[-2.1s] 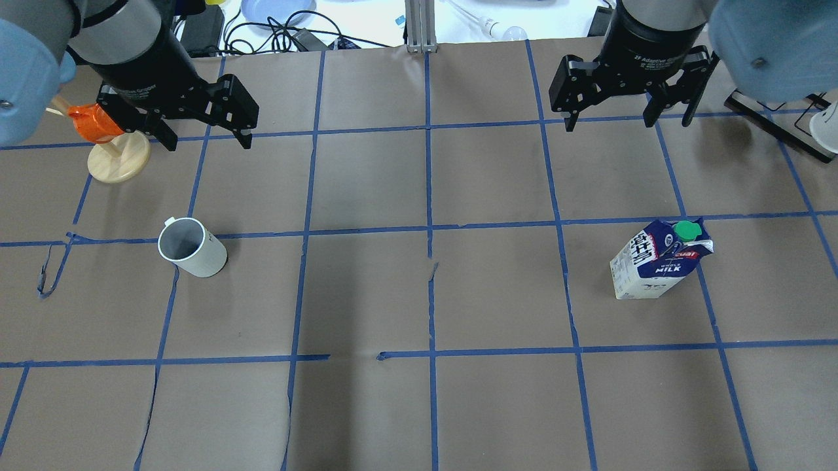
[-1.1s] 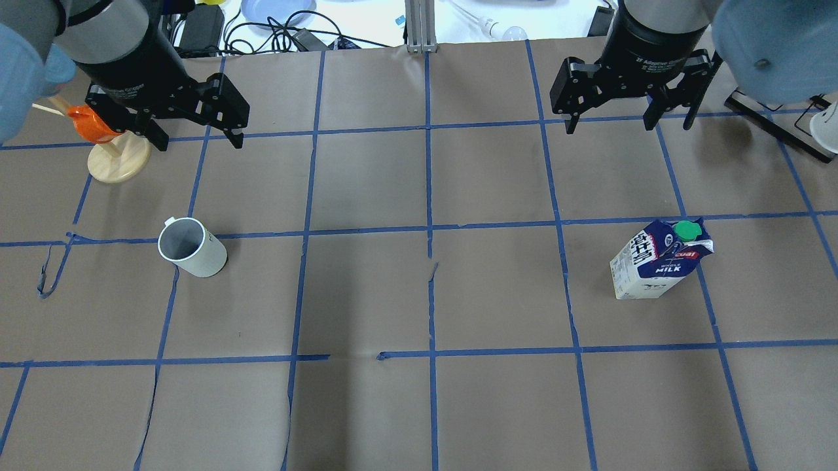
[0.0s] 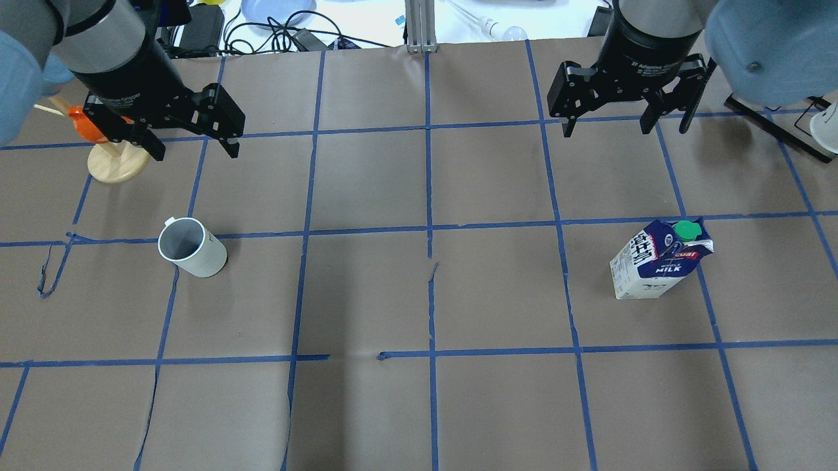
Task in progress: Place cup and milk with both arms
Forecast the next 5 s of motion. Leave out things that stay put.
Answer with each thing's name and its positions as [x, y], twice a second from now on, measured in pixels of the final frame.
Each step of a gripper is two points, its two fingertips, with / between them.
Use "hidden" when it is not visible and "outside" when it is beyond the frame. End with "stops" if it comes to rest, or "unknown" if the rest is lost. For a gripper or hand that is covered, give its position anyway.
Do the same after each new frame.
white mug: [192, 247] [192, 247] [192, 247] [192, 247] [194, 245] [210, 232] [289, 204] [365, 179] [409, 181] [424, 194] [424, 197]
robot's left gripper: [165, 155]/[234, 151] [139, 164]/[202, 164] [115, 207]/[166, 207] [133, 233]/[174, 233] [155, 243]/[180, 243] [185, 233]/[187, 233] [260, 203]/[262, 202] [342, 180]/[344, 180] [393, 182]/[395, 181] [404, 196]/[406, 196] [401, 195]/[412, 193]
robot's right gripper: [569, 130]/[640, 128] [580, 143]/[650, 141] [603, 156]/[672, 155] [589, 134]/[660, 138] [578, 135]/[650, 138] [577, 136]/[649, 136] [576, 133]/[648, 132] [576, 135]/[647, 134] [577, 137]/[648, 136] [584, 141]/[653, 137] [654, 155]/[722, 153]

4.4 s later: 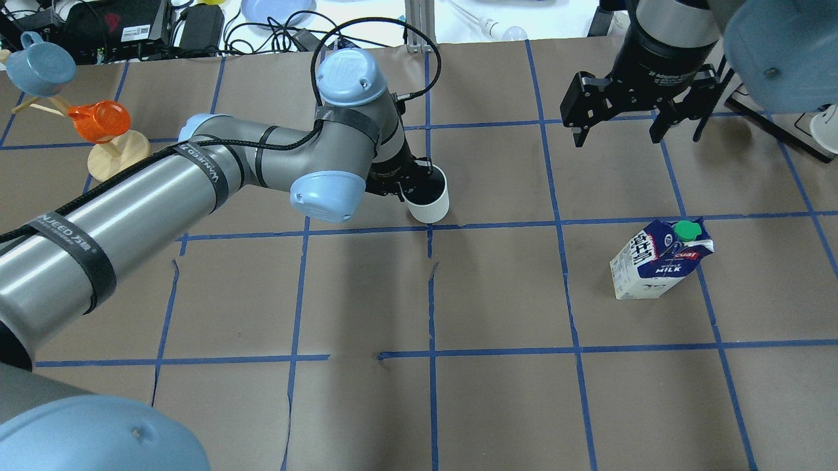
blue and white milk carton: [659, 259] [659, 259] [659, 259] [659, 259] [659, 259] [660, 250] [662, 234] [649, 204] [578, 164] [509, 166] [496, 176]
robot's left gripper: [404, 194]/[406, 193] [406, 198]/[409, 197] [348, 168]/[391, 160] [222, 121]/[279, 114] [136, 104]/[206, 99] [148, 117]/[217, 111] stops
robot's right gripper: [580, 140]/[650, 137] [640, 149]/[708, 146] [662, 188]/[726, 186] [658, 230]/[716, 226] [649, 250]/[705, 246] [655, 254]/[695, 252] [668, 241]/[696, 239] [651, 193]/[679, 192] [571, 142]/[597, 143] [494, 156]/[519, 158] [476, 170]/[501, 172]

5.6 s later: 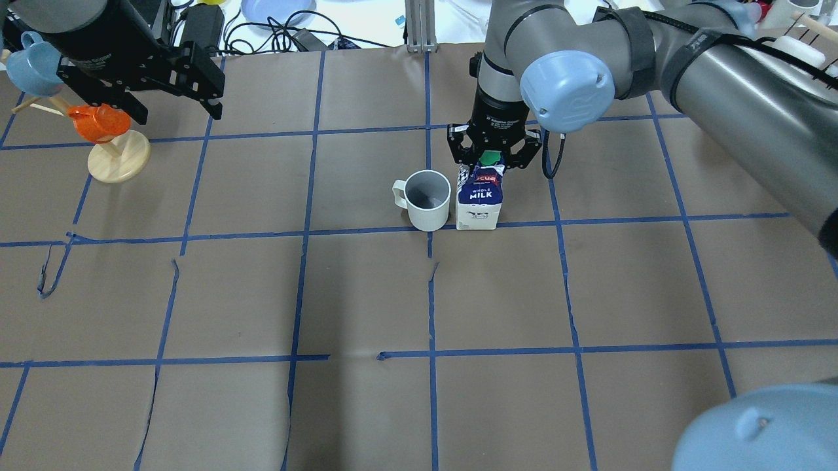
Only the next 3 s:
robot's right gripper: [472, 177]/[496, 179] [468, 175]/[505, 178] [484, 122]/[542, 126] [520, 108]/[589, 108] [551, 108]/[625, 104] [582, 85]/[659, 83] [596, 93]/[673, 94]

